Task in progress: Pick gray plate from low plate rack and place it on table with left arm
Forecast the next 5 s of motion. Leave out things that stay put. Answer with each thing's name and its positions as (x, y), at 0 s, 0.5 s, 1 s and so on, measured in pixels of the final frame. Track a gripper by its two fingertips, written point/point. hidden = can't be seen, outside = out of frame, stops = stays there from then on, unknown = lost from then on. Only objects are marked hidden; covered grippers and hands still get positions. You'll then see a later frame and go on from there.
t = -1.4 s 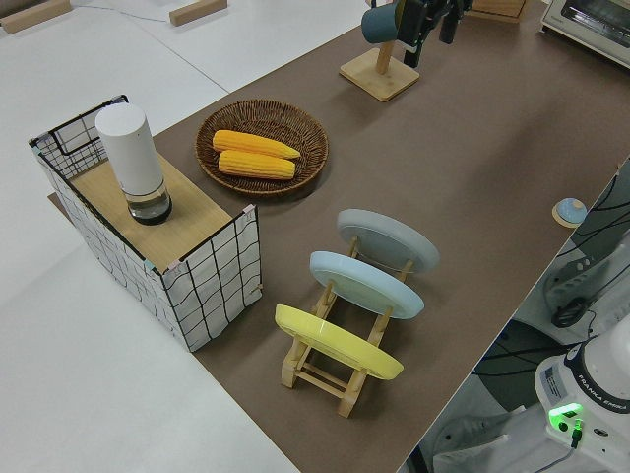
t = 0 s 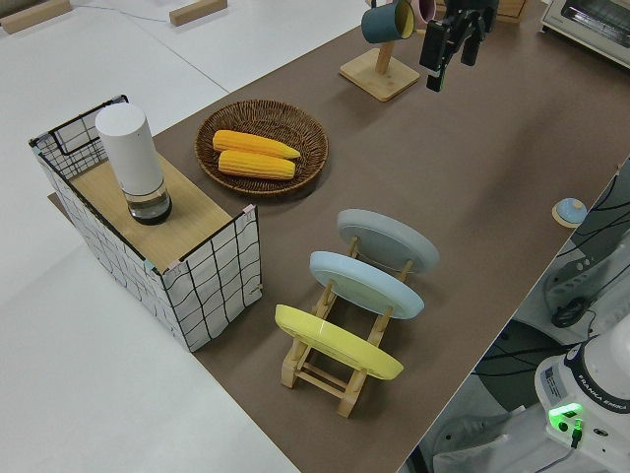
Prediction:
gray plate: (388, 241) (388, 241) (388, 241) (388, 241) (388, 241) (388, 241) (388, 241) (388, 240) (387, 237) (392, 222) (400, 199)
black robot gripper: (434, 89)/(469, 63) (435, 103)/(468, 78) (435, 118)/(467, 93) (419, 148)/(448, 120) (393, 188)/(418, 156) (383, 214)/(406, 182) (378, 237)/(400, 204) (378, 240)/(394, 216) (380, 236)/(387, 224) (386, 220)/(390, 213) (393, 197)/(397, 189)

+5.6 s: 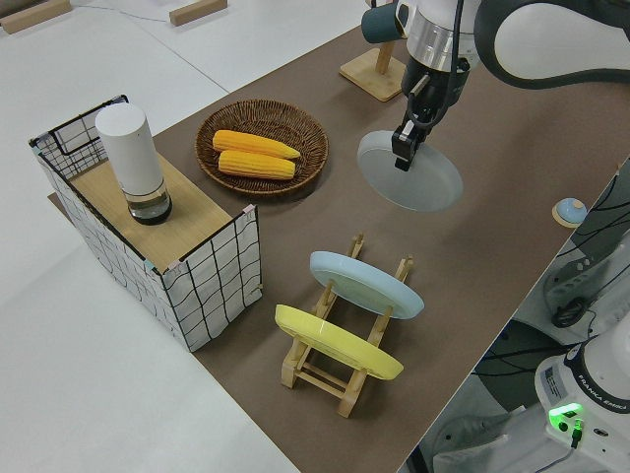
gray plate: (409, 170) (420, 166) (431, 162) (440, 162) (438, 177) (434, 188) (429, 197) stops
black robot gripper: (403, 169)/(407, 162) (408, 166)/(412, 159) (414, 164)/(418, 156) (418, 165)/(422, 157) (416, 183)/(420, 175) (409, 192)/(419, 178) (402, 200)/(419, 179) (396, 183)/(419, 159) (393, 155)/(420, 131) (402, 115)/(432, 90) (411, 75)/(445, 49)

